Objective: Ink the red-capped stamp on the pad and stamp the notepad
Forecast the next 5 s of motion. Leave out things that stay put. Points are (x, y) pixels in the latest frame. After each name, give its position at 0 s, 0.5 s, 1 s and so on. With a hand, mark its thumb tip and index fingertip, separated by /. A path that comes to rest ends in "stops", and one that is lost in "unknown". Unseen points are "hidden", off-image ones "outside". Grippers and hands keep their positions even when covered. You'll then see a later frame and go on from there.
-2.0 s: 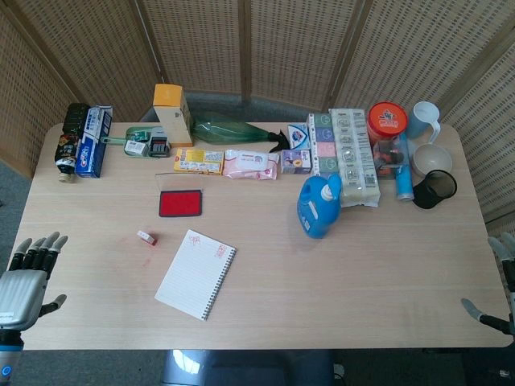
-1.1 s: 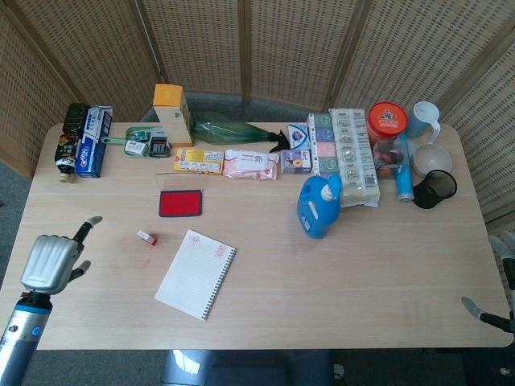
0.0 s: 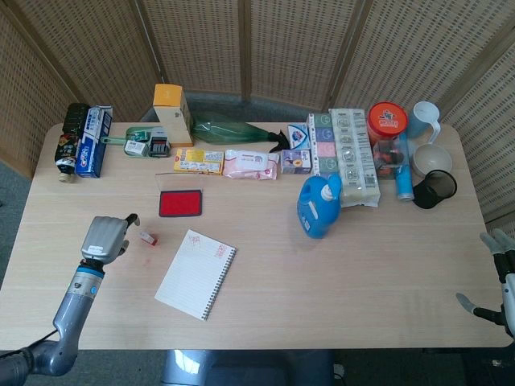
red-capped stamp: (147, 238) (147, 238) (147, 238) (147, 238) (148, 238) (149, 237) (157, 215) (169, 207) (175, 206) (177, 203) (183, 220)
left hand: (127, 241)/(138, 223) (134, 241)/(144, 224) (138, 242)/(148, 226) (140, 242)/(150, 228) (142, 240)/(149, 229) (146, 239)/(150, 230) (156, 218)/(157, 209) (170, 210)/(171, 200) (175, 209)/(178, 199) (179, 206)/(180, 196) (182, 224)/(186, 213)
right hand: (457, 294)/(481, 234) (458, 293)/(480, 234) (451, 295)/(470, 235) (450, 294)/(470, 235) (450, 295)/(469, 235) (450, 295)/(468, 236) (451, 293)/(471, 234) stops

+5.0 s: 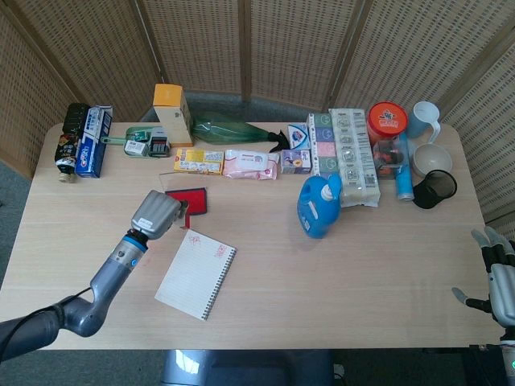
red-capped stamp: (183, 220) (186, 269) (187, 297) (194, 305) hidden hidden hidden hidden (163, 261) (138, 244) (140, 241)
left hand: (182, 224)/(186, 213) (183, 273)/(189, 263) (184, 301)/(192, 292) (193, 310)/(201, 302) (198, 310)/(206, 303) (199, 310)/(207, 302) (200, 309)/(208, 302) (194, 296)/(202, 288) (164, 265)/(170, 255) (136, 247)/(142, 236) (138, 243)/(142, 232)

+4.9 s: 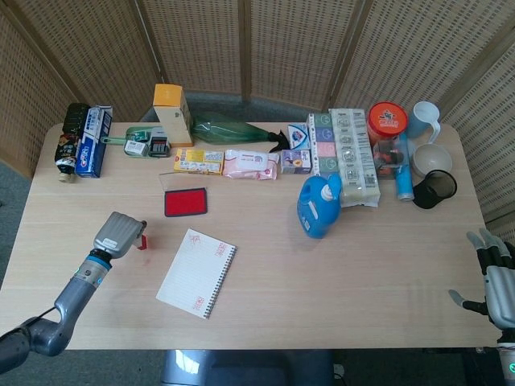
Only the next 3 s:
left hand: (138, 244)/(142, 232) (140, 243)/(144, 232) (141, 244)/(145, 233) (140, 245)/(146, 231) (135, 243)/(147, 224) (121, 243)/(137, 216) (105, 245)/(124, 209)

